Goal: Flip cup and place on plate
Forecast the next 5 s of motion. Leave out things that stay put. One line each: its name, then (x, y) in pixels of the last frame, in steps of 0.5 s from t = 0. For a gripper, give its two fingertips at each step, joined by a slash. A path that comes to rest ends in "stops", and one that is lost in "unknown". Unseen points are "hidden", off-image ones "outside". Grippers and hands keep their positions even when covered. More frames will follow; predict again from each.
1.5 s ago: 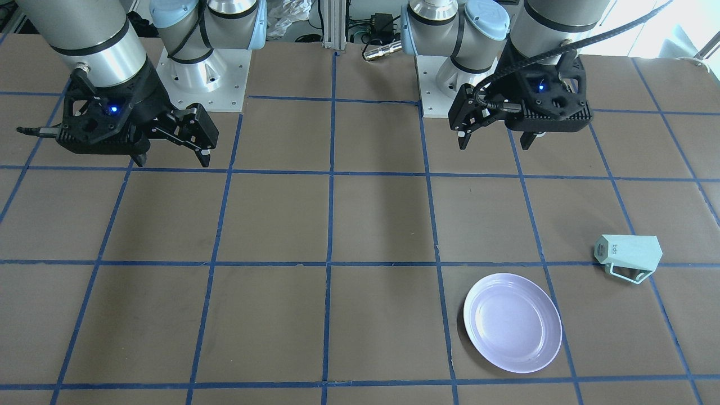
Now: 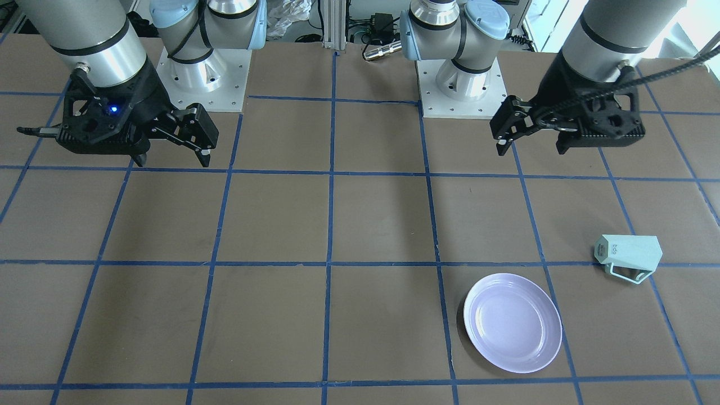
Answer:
mint green faceted cup: (628, 255) (628, 255) (628, 255) (628, 255) (628, 255) (628, 255) (628, 255) (628, 255) (634, 252) (642, 247) (649, 243)
robot's left gripper: (555, 151)/(500, 152) (619, 164)/(569, 161) (661, 190)/(619, 182) (685, 218)/(650, 207) (688, 238)/(662, 227) (676, 244)/(660, 232) (656, 246)/(649, 231) (640, 246)/(638, 230) (637, 247)/(636, 237) (640, 239)/(640, 237) (658, 229)/(658, 228)

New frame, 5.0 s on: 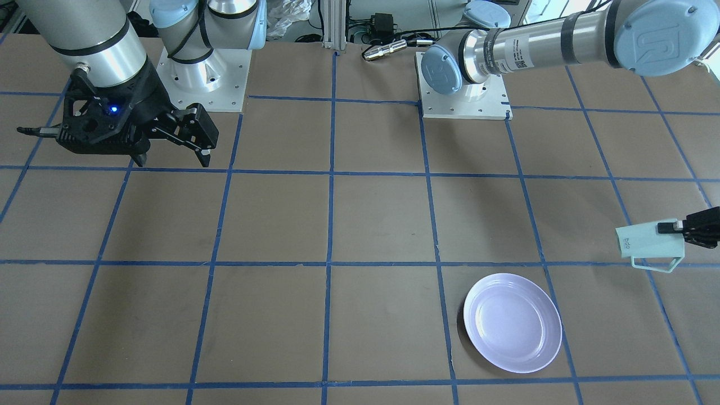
mint green faceted cup: (650, 243) (629, 237) (608, 231) (588, 242) (568, 270) (549, 298) (535, 308) (524, 312) stops
robot's left gripper: (658, 229)/(658, 228) (659, 221)/(659, 220) (621, 208)/(621, 207) (582, 219)/(581, 218) (559, 245)/(557, 244) (536, 275)/(534, 274) (520, 294)/(518, 293) (512, 298)/(510, 297) (511, 298)/(506, 295) (529, 301)/(501, 287) (545, 256)/(492, 241)

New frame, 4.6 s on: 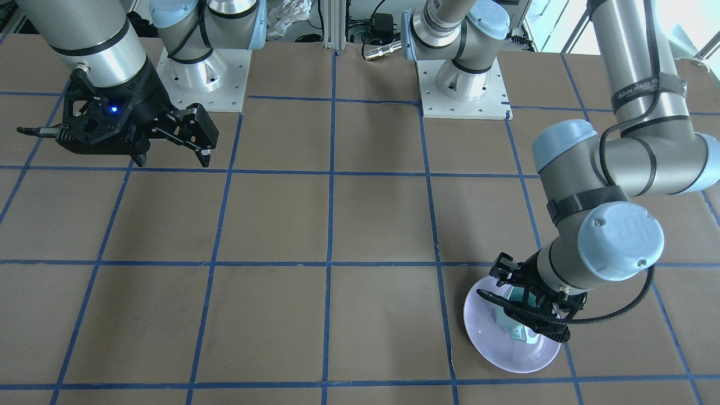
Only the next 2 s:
robot's left gripper: (535, 300)/(501, 283) (540, 244)/(487, 231) (503, 169)/(449, 165) (494, 141)/(441, 135) (499, 134)/(446, 129)

